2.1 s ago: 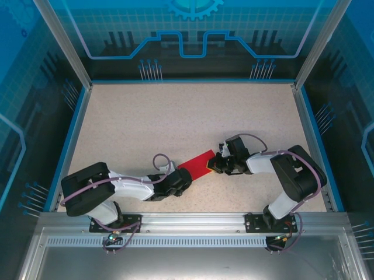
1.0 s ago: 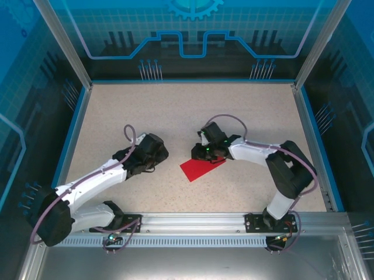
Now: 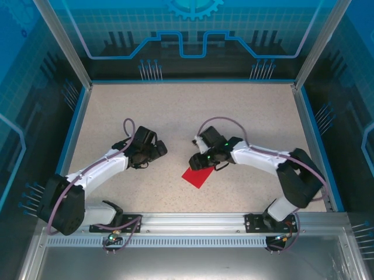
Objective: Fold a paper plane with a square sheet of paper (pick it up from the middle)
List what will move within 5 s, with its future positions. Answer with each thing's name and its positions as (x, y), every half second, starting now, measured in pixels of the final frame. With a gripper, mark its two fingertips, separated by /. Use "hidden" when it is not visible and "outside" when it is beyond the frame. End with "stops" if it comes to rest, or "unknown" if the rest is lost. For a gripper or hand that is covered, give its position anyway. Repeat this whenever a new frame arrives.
robot's left gripper: (143, 160)/(161, 150) (151, 159)/(168, 150) (158, 163)/(174, 154) (174, 176)/(187, 167) (182, 182)/(192, 175) (185, 181)/(195, 175) (185, 182)/(194, 176) (187, 182)/(196, 177) (190, 179)/(198, 174) (198, 172)/(205, 168) (199, 173)/(204, 170)
robot's right gripper: (192, 166)/(199, 164) (211, 156)/(219, 157) (201, 149)/(207, 149) (197, 157)/(203, 157) (200, 159)/(205, 160) (201, 158)/(205, 160) (201, 158)/(205, 160) (201, 158)/(205, 160) (201, 158)/(205, 160) (201, 158)/(205, 160) (203, 155)/(208, 157)

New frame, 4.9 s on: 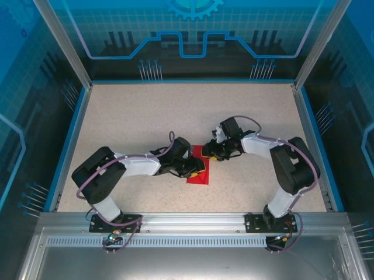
robot's right gripper: (202, 155)/(207, 157) (206, 167)/(210, 168) (203, 171)/(207, 172) (205, 170)/(206, 170) stops

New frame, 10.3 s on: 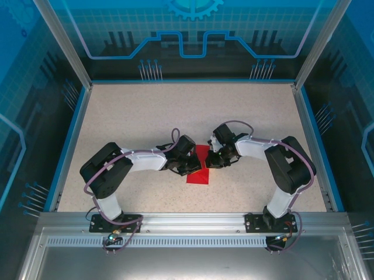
robot's right gripper: (207, 167)/(208, 167) (207, 167)/(207, 167) (207, 167)/(207, 167) (206, 164)/(206, 164) (206, 166)/(206, 166) (206, 166)/(207, 166) (206, 166)/(207, 166) (209, 158)/(211, 158) (206, 175)/(206, 175) (207, 180)/(207, 180) (207, 181)/(207, 181)

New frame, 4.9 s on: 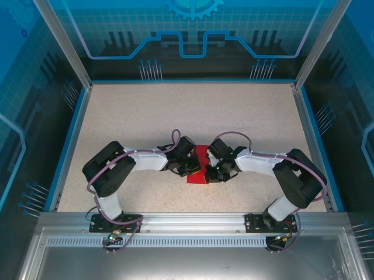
robot's right gripper: (207, 181)/(207, 181) (207, 179)/(207, 179) (207, 180)/(207, 180) (208, 178)/(208, 178) (206, 179)/(206, 179) (207, 181)/(207, 181) (215, 186)/(215, 186) (206, 177)/(206, 177) (207, 178)/(207, 178) stops

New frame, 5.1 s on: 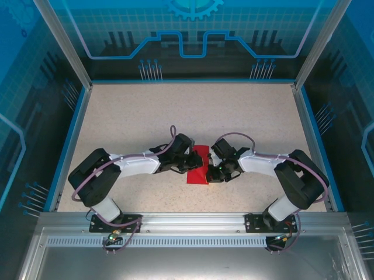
robot's left gripper: (201, 165)/(202, 165) (203, 174)/(203, 174) (203, 176)/(203, 175) (202, 176)/(202, 176) (202, 176)/(202, 176) (202, 176)/(202, 176) (202, 176)/(202, 176) (202, 176)/(202, 176) (202, 175)/(202, 175) stops
robot's right gripper: (208, 181)/(208, 181) (208, 181)/(208, 181) (208, 180)/(208, 180) (214, 171)/(214, 171) (208, 164)/(212, 165) (204, 166)/(208, 165) stops

